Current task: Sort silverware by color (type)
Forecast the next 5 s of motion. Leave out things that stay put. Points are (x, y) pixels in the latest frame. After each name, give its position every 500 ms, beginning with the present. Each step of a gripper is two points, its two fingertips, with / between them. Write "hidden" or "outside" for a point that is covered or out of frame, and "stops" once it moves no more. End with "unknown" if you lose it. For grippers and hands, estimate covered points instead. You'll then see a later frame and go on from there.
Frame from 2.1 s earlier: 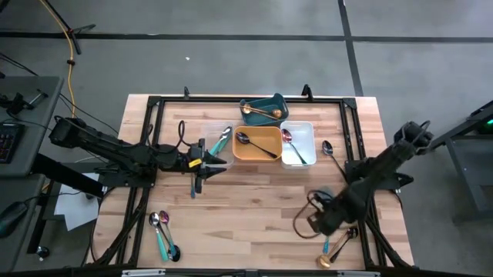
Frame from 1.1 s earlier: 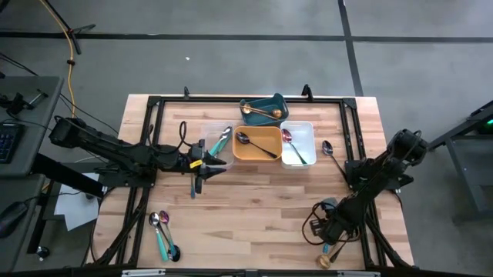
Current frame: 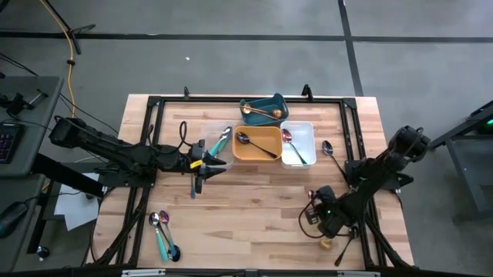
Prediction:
iridescent purple spoon with blue handle: (318, 212) (302, 207) (276, 195) (258, 169) (256, 160) (285, 149) (293, 140) stops
robot's right gripper: (317, 210)/(317, 210) (295, 204)/(295, 204) (270, 192)/(270, 192) (254, 165)/(254, 165) (251, 159)/(251, 159) (282, 134)/(282, 134) (292, 135)/(292, 135) stops

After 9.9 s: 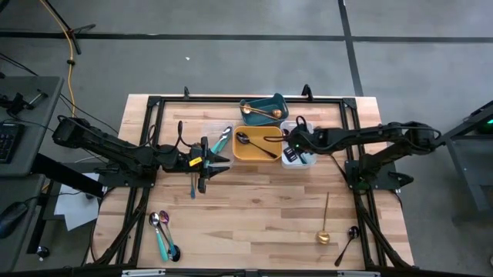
robot's left gripper: (230, 161)/(230, 167) (230, 161)/(230, 167) (230, 162)/(230, 168) (213, 155)/(214, 162) (208, 153)/(208, 159) (208, 153)/(208, 159) (208, 153)/(208, 159) (204, 168)/(206, 172) (192, 168)/(195, 170) (190, 171)/(194, 173) (188, 171)/(192, 172)
robot's right gripper: (293, 144)/(297, 142) (281, 151)/(285, 146) (252, 172)/(255, 164) stops

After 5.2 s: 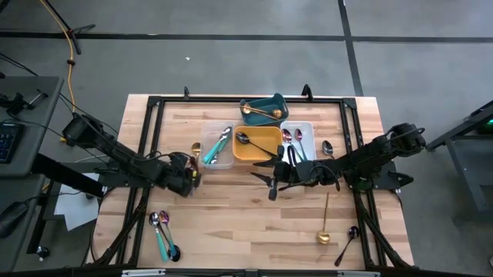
iridescent purple spoon with blue handle: (192, 178) hidden (203, 189) (227, 171) (227, 168) (227, 167) (231, 167) (237, 167) (243, 167) (246, 167) (253, 162)
robot's left gripper: (187, 171)/(189, 172) (180, 170)/(180, 170) (205, 181)/(205, 181) (234, 169)/(234, 169) (232, 165)/(232, 165) (232, 164)/(232, 164) (231, 164)/(231, 164) (241, 165)/(241, 165) (248, 167)/(248, 167) (248, 166)/(248, 167) (230, 157)/(230, 158)
robot's right gripper: (251, 172)/(253, 165) (251, 172)/(253, 165) (251, 173)/(253, 165) (252, 173)/(253, 166) (251, 173)/(252, 165) (251, 172)/(252, 165) (243, 173)/(243, 166) (241, 172)/(242, 166) (241, 172)/(242, 167) (241, 171)/(241, 171) (249, 164)/(249, 164)

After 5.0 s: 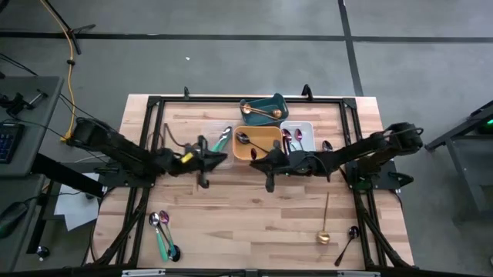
iridescent purple spoon with blue handle: (253, 162) (266, 156) (293, 147) (293, 147) (293, 147) (298, 139) (299, 138) (297, 142) (297, 145) stops
robot's left gripper: (228, 155)/(228, 157) (212, 155)/(212, 156) (213, 155)/(213, 156) (217, 156)/(217, 157) stops
robot's right gripper: (250, 164)/(250, 163) (263, 154)/(264, 153) (284, 151)/(285, 151) (284, 152)/(284, 151) (284, 153)/(284, 152) (290, 135)/(291, 135) (296, 139)/(296, 139) (301, 147)/(302, 146) (299, 148)/(302, 145) (286, 148)/(289, 144) (269, 169)/(269, 163)

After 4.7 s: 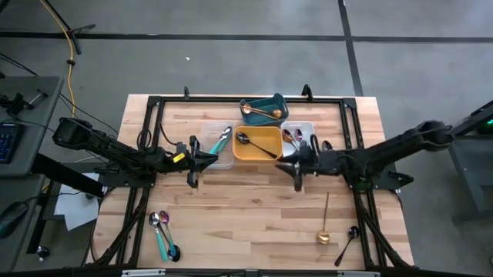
robot's left gripper: (218, 157)/(218, 158) (218, 157)/(218, 159) (218, 157)/(218, 159) (218, 158)/(218, 159) (218, 158)/(218, 159) (218, 158)/(218, 159) (218, 158)/(218, 159) (219, 158)/(219, 159) (225, 178)/(224, 184) (202, 220)/(199, 230) (174, 230)/(169, 237)
robot's right gripper: (276, 164)/(277, 159) (262, 170)/(263, 163) stops

